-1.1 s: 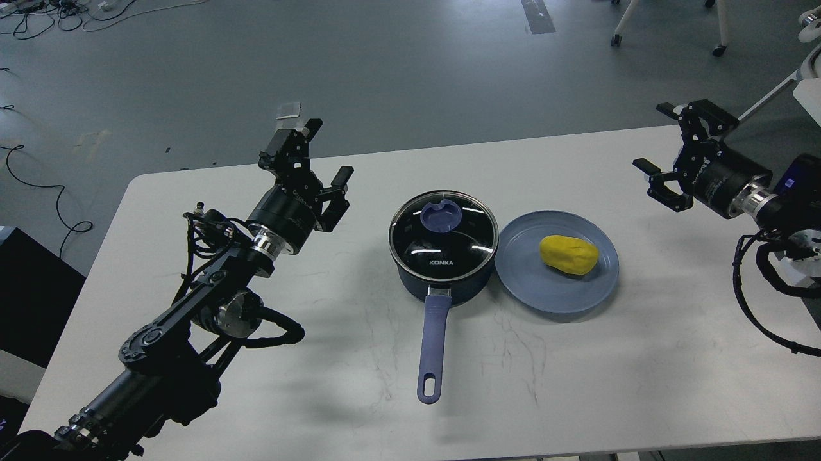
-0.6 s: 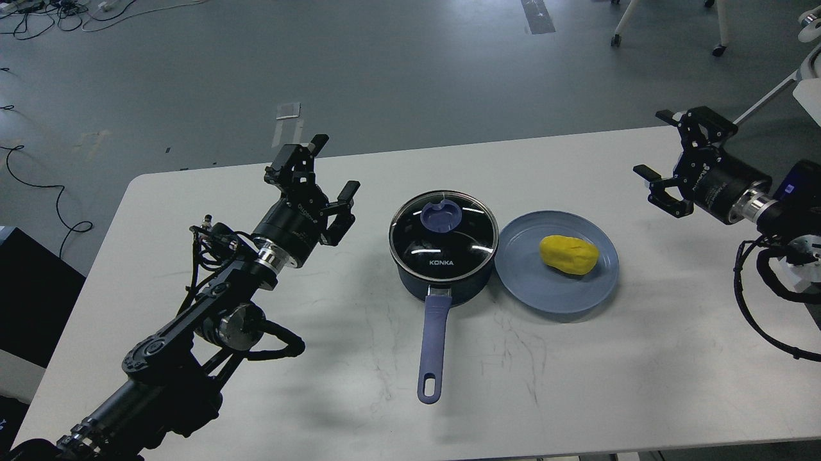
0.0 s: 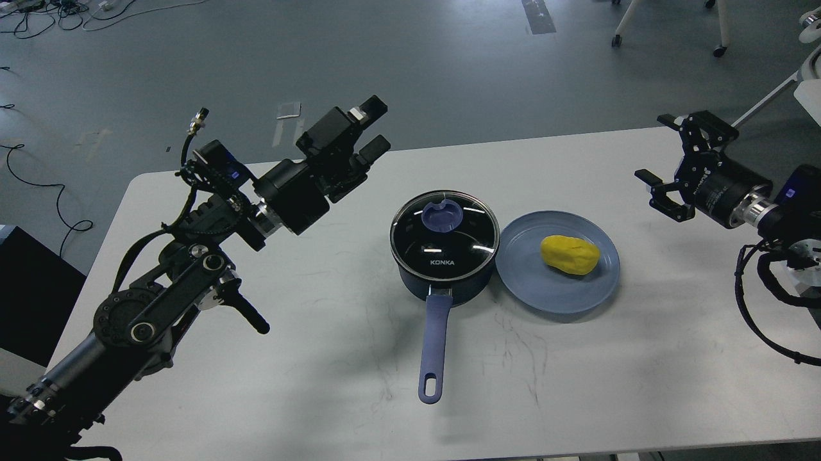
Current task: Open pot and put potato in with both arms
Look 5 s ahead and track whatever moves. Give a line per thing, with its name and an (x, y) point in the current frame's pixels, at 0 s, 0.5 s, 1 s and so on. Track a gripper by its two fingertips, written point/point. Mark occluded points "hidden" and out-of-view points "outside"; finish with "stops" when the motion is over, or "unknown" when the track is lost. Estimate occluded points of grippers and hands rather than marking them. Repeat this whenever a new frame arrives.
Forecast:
glass pot lid with blue knob: (444, 236) (444, 236) (444, 236) (444, 236) (444, 235) (440, 225) (405, 199) (309, 250) (252, 288) (258, 296) (258, 296)
robot's left gripper: (383, 96)/(388, 131) (473, 182)/(438, 152) (462, 226)/(431, 190) (457, 233)/(426, 199) (470, 238)/(440, 204) (471, 216)/(455, 199) (413, 175)/(397, 155) (289, 235)/(271, 222) (264, 276)/(242, 263) (275, 290)/(238, 269) (270, 243)/(233, 233)

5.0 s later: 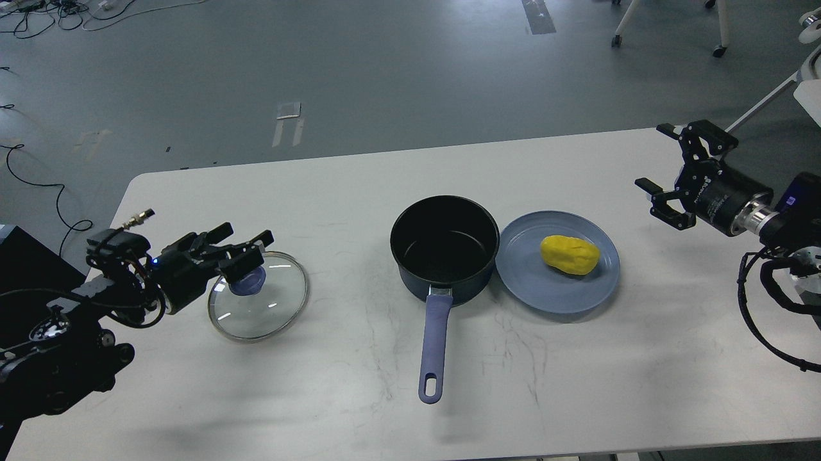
yellow potato: (570, 255) (570, 255) (570, 255) (570, 255) (570, 255) (568, 256) (544, 253) (498, 245) (453, 237) (457, 242) (452, 233)
robot's left gripper: (271, 239)/(234, 230) (299, 112)/(300, 151) (272, 99)/(305, 145) (273, 85)/(310, 131) (281, 82)/(317, 128) (281, 83)/(317, 129) (279, 82)/(316, 128) stops
robot's right gripper: (664, 126)/(642, 176) (640, 118)/(637, 166) (601, 144)/(626, 168) (554, 225)/(585, 193) (566, 267)/(587, 227) (552, 271)/(564, 245) (539, 229)/(544, 219) (453, 219)/(460, 211) (435, 239)/(450, 222) (437, 242)/(465, 210) (449, 149)/(485, 134)

